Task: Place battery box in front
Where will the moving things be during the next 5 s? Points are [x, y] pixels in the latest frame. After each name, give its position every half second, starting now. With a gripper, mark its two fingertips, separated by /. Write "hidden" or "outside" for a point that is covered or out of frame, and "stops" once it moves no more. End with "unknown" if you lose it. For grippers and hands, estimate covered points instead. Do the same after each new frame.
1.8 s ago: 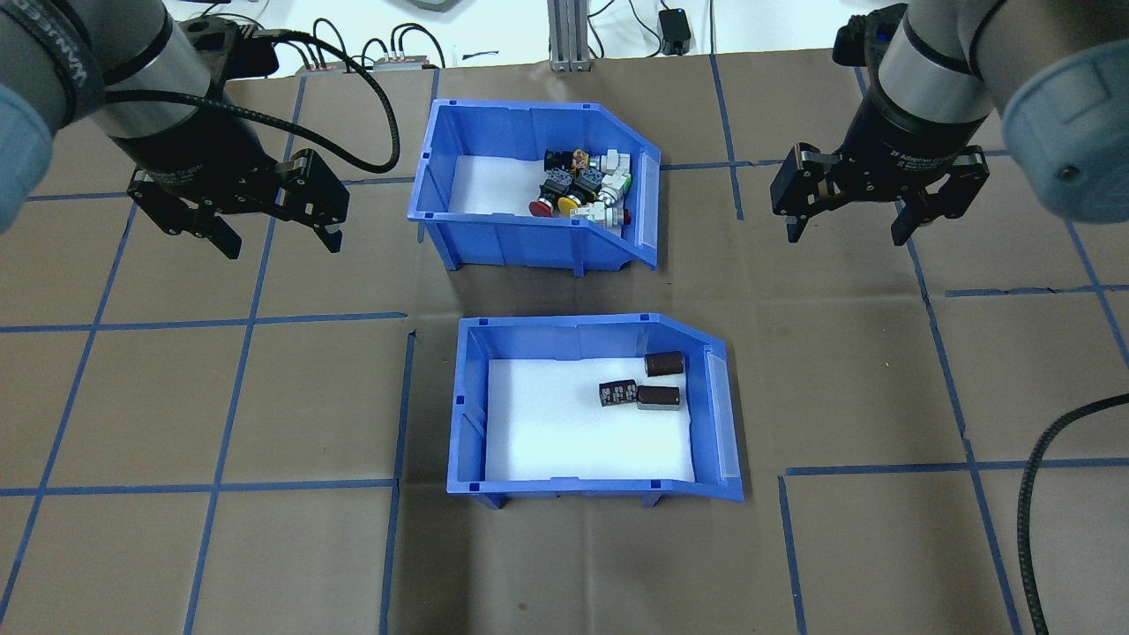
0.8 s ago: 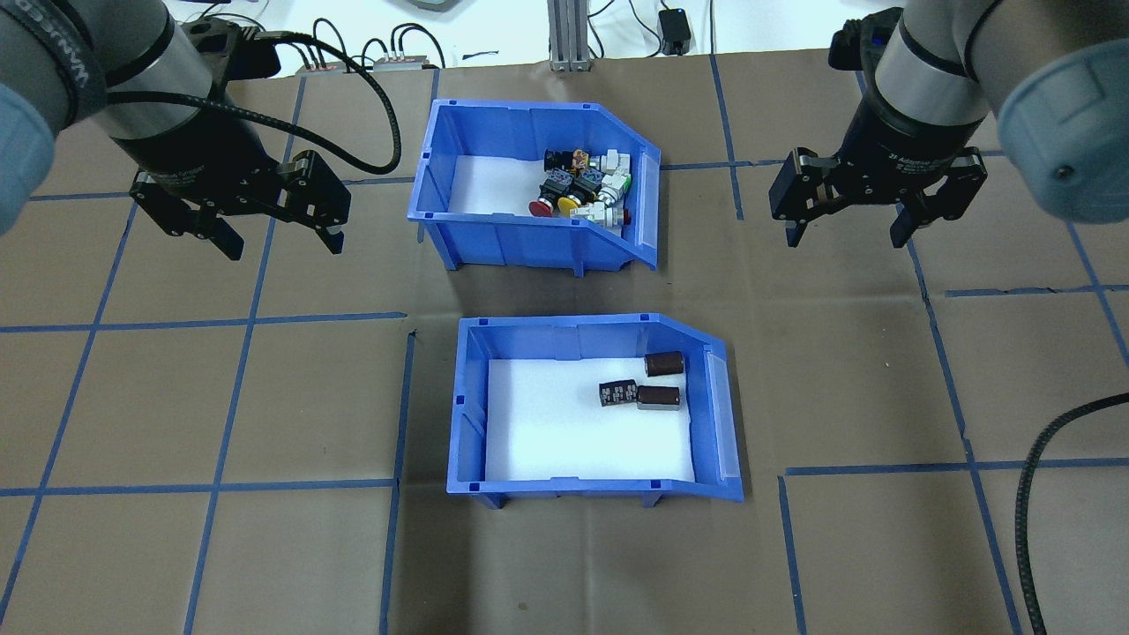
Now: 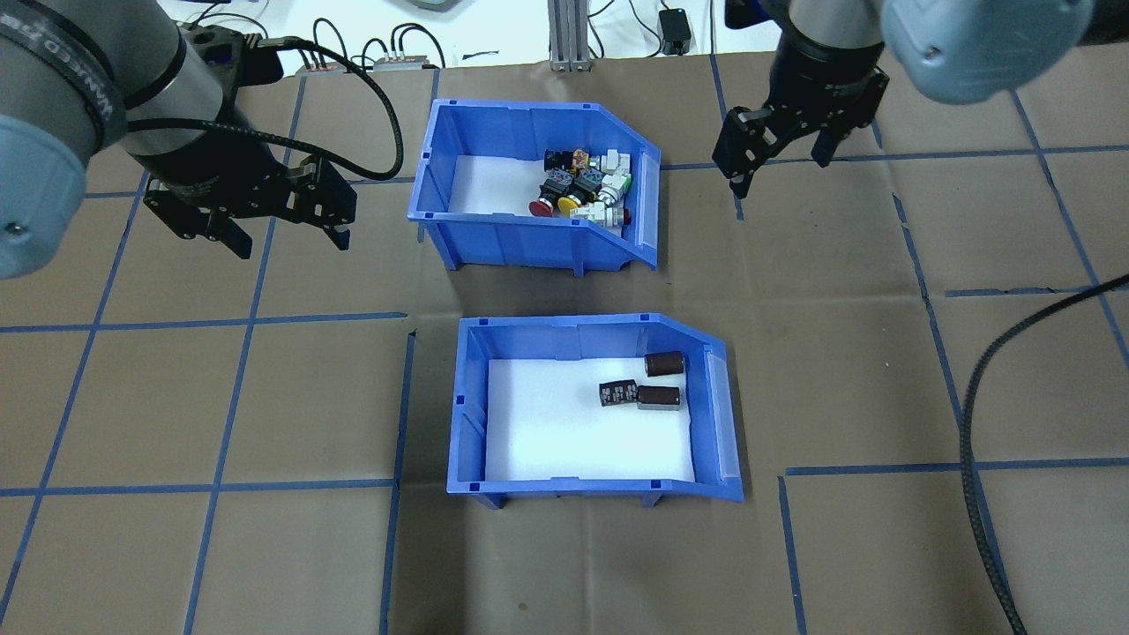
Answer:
blue bin with push buttons: [536, 187] [536, 187] [536, 187] [536, 187] [536, 187] [536, 187] [561, 175] [678, 136] [813, 112] [882, 175] [928, 230]
blue bin with dark batteries: [593, 407] [593, 407] [593, 407] [593, 407] [593, 407] [593, 407] [593, 407] [593, 407] [593, 407] [590, 396] [569, 366]
robot's left gripper: [251, 249]/[342, 241] [264, 291]/[354, 270] [310, 424]/[388, 370] [364, 507]/[409, 421] [421, 549]/[446, 456] [466, 557]/[478, 466] [504, 559]/[514, 472] [513, 541]/[520, 457] [544, 540]/[546, 489] [562, 494]/[562, 494] [531, 439]/[531, 439]
robot's right gripper: [736, 190]/[812, 161] [609, 158]/[659, 109] [517, 198]/[547, 142] [494, 254]/[512, 197] [493, 268]/[505, 219] [499, 244]/[500, 243] [516, 213]/[516, 213] [620, 157]/[620, 157] [793, 149]/[793, 149] [917, 214]/[917, 214] [947, 293]/[947, 293]

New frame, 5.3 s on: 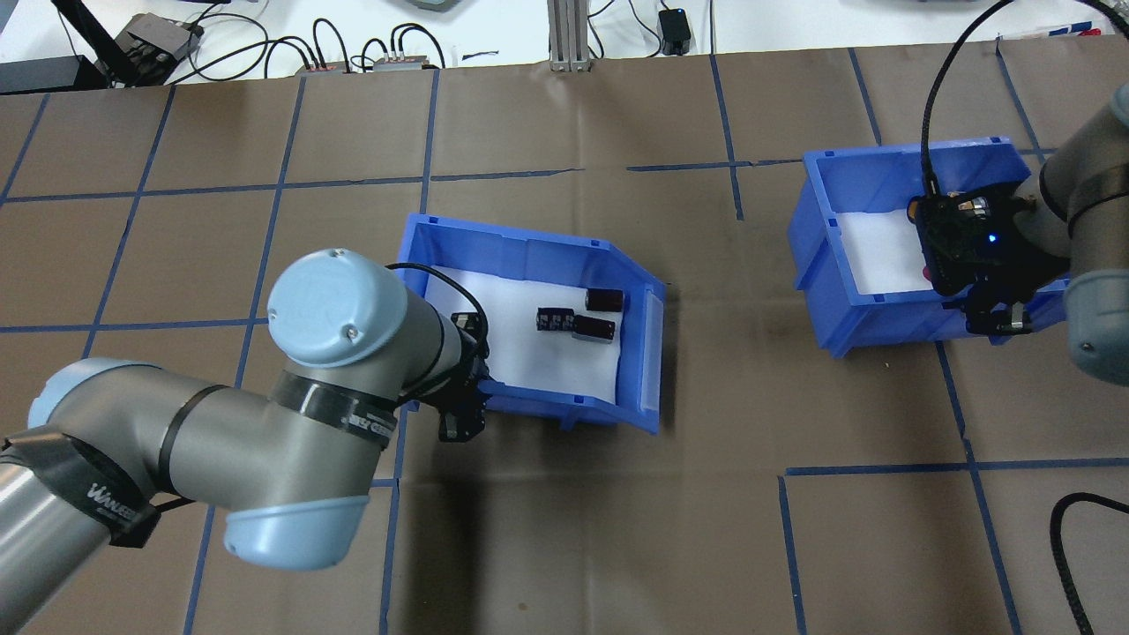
blue bin with push buttons: [931, 245] [933, 247] [930, 253] [926, 265] [917, 284] [907, 309] [830, 341] [761, 375] [714, 397] [679, 391] [666, 392]
blue bin with dark batteries: [531, 323] [474, 231] [514, 187] [570, 168] [587, 174] [586, 189] stops
robot's left gripper: [490, 391]/[490, 391] [437, 288]/[437, 288] [487, 227]/[487, 227] [556, 215]/[555, 211] [576, 237]/[569, 175] [560, 248]/[557, 182] [418, 269]/[460, 205] [320, 246]/[401, 213] [268, 202]/[354, 200] [254, 200]/[339, 204] [251, 199]/[337, 204]
robot's right gripper: [949, 306]/[949, 306] [949, 309]/[949, 309] [948, 312]/[948, 312] [943, 327]/[943, 327] [939, 339]/[939, 339] [913, 375]/[913, 375] [825, 410]/[825, 410] [755, 449]/[755, 449] [703, 477]/[703, 477] [659, 472]/[659, 472] [646, 473]/[646, 473]

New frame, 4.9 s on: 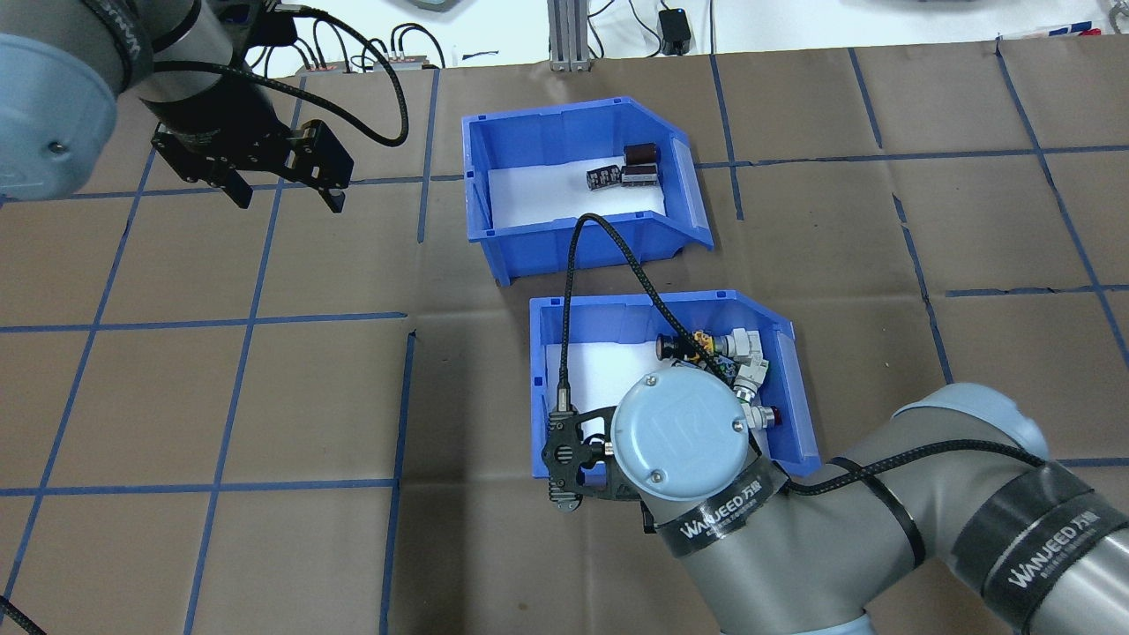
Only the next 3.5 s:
blue bin with push buttons: [670, 390] [656, 396] [646, 402] stops
robot's right gripper: [648, 471]/[648, 471] [632, 481]/[632, 473] [628, 518]/[625, 435] [638, 494]/[638, 409] [702, 408]/[730, 326] [774, 315]/[845, 267] [784, 263]/[874, 254] [775, 220]/[868, 226]

